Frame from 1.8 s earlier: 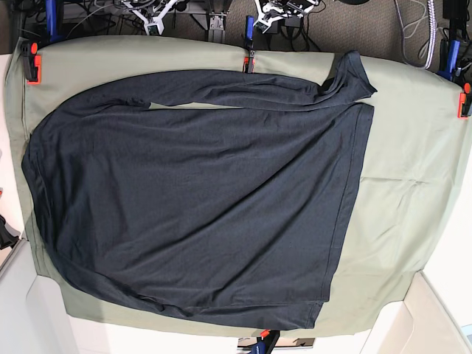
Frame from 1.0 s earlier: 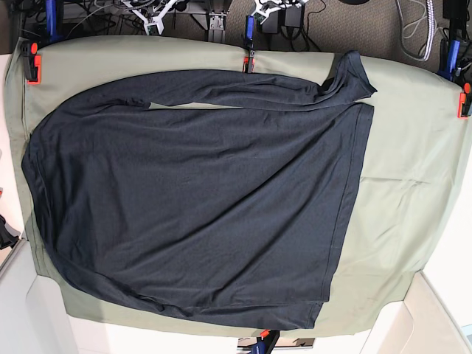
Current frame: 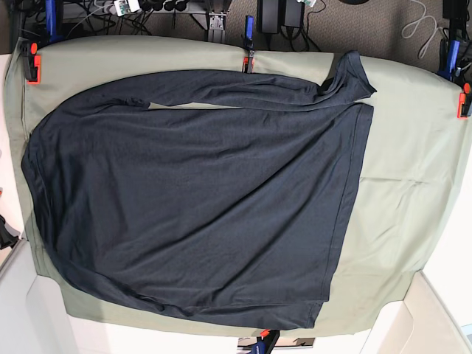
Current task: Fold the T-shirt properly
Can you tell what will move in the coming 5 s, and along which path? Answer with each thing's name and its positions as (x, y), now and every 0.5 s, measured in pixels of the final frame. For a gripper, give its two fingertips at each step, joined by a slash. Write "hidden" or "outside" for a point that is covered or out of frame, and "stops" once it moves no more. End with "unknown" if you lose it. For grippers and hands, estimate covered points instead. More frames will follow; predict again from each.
dark long-sleeved T-shirt: (195, 196) (195, 196) (195, 196) (195, 196) (195, 196) (195, 196) (195, 196) (195, 196) (196, 197) (200, 213) (200, 219)
robot's left gripper: outside (330, 20)/(323, 17) (394, 53)/(371, 45) (408, 75)/(382, 64) (376, 90)/(351, 78) (365, 90)/(340, 79) (366, 85)/(364, 84) (364, 84)/(363, 83) (373, 90)/(372, 90) (391, 151)/(389, 150) (355, 191)/(348, 186)
robot's right gripper: outside (112, 39)/(111, 39) (59, 108)/(40, 105) (58, 116)/(37, 110) (58, 118)/(37, 112) (58, 118)/(37, 111) (49, 113)/(41, 111) (57, 124)/(38, 117) (45, 126)/(44, 126) (34, 166)/(33, 165) (40, 177)/(39, 176)

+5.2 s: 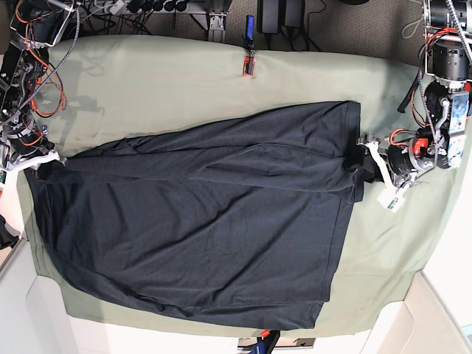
dark long-sleeved T-shirt: (199, 220) (198, 220) (198, 220) (195, 227) (194, 240) (193, 243) stops
robot's left gripper: (359, 174)/(343, 165) (362, 125)/(347, 113) (351, 115)/(335, 106) (377, 142)/(376, 141) (369, 197)/(368, 196) (350, 230)/(350, 230) (362, 233)/(342, 228) (388, 206)/(369, 201) (359, 173)/(339, 168) (361, 184)/(342, 183) (360, 195)/(342, 198)
robot's right gripper: (41, 178)/(41, 178) (43, 173)/(42, 172) (45, 175)/(44, 174) (45, 175)/(45, 175) (38, 204)/(37, 204) (42, 213)/(41, 213) (65, 224)/(43, 214) (17, 209)/(1, 193) (38, 188)/(24, 172) (55, 201)/(41, 184) (59, 200)/(45, 184)

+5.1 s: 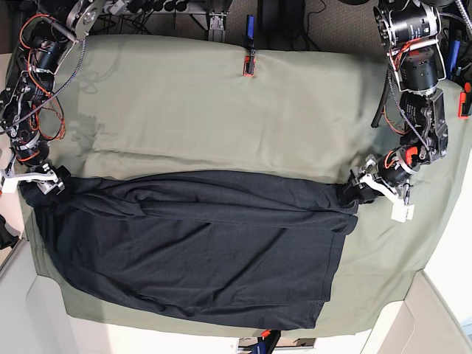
dark long-sleeved T-shirt: (192, 243) (192, 244) (203, 230) (220, 185) (222, 173) (222, 169) stops
robot's left gripper: (357, 199)/(338, 202) (350, 196)/(348, 196) (378, 175)/(376, 175) (416, 124)/(414, 124) (415, 112)/(413, 111) (419, 96)/(406, 95) (460, 123)/(446, 122) (424, 165)/(408, 159) (407, 223)/(389, 222) (381, 221)/(361, 220) (371, 219)/(370, 219)
robot's right gripper: (58, 201)/(44, 184) (67, 194)/(66, 194) (57, 181)/(56, 180) (66, 130)/(65, 129) (62, 106)/(61, 106) (59, 102)/(47, 100) (22, 140)/(10, 136) (57, 208)/(43, 203) (63, 188)/(49, 181) (64, 185)/(50, 179) (65, 190)/(50, 184)

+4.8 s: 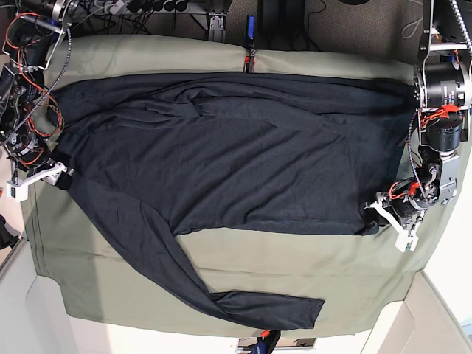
dark long-sleeved T-shirt: (223, 168) (223, 168) (223, 168) (225, 169) (226, 167) (226, 153) (221, 145) (221, 141) stops
robot's left gripper: (374, 220)/(365, 220) (371, 219)/(370, 219) (371, 219)/(370, 219) (382, 224)/(381, 224) (380, 217)/(379, 216) (396, 194)/(395, 193) (411, 167)/(409, 166) (413, 159)/(405, 153) (410, 155)/(395, 147) stops
robot's right gripper: (64, 188)/(50, 182) (72, 203)/(56, 198) (85, 201)/(69, 197) (78, 206)/(77, 206) (75, 192)/(74, 192) (53, 171)/(53, 171) (49, 157)/(49, 157) (52, 140)/(51, 140) (63, 148)/(45, 146) (129, 222)/(108, 224) (194, 214)/(173, 220)

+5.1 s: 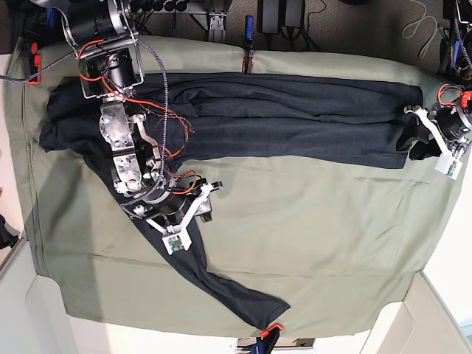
dark long-sleeved T-shirt: (220, 141) (220, 141) (220, 140) (220, 140) (221, 139) (225, 138) (226, 137) (226, 137) (229, 132) (230, 128) (231, 127)
robot's left gripper: (409, 155)/(395, 148) (405, 156)/(391, 149) (402, 153)/(388, 146) (402, 153)/(388, 146) (400, 157)/(386, 150) (392, 183)/(376, 173) (295, 214)/(277, 203) (250, 222)/(232, 217) (251, 222)/(250, 221) (289, 182)/(272, 163) (286, 230)/(264, 218)
robot's right gripper: (200, 221)/(179, 226) (192, 207)/(172, 214) (172, 213)/(152, 220) (164, 214)/(163, 214) (205, 183)/(204, 183) (229, 131)/(204, 148) (132, 180)/(97, 186) (70, 159)/(39, 156) stops

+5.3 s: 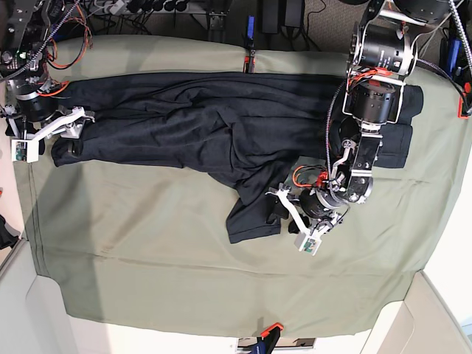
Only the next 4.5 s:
robot's left gripper: (287, 224)/(266, 215) (277, 222)/(275, 221) (347, 208)/(345, 207) (419, 176)/(417, 175) (409, 149)/(407, 148) (383, 136)/(366, 132) (435, 151)/(416, 150) (421, 119)/(409, 125) (394, 122)/(384, 128) (367, 125)/(365, 125)
robot's right gripper: (71, 159)/(40, 155) (71, 159)/(40, 155) (70, 161)/(39, 158) (71, 165)/(42, 161) (73, 172)/(73, 172) (76, 172)/(76, 172) (76, 173)/(76, 173) (78, 173)/(78, 173) stops

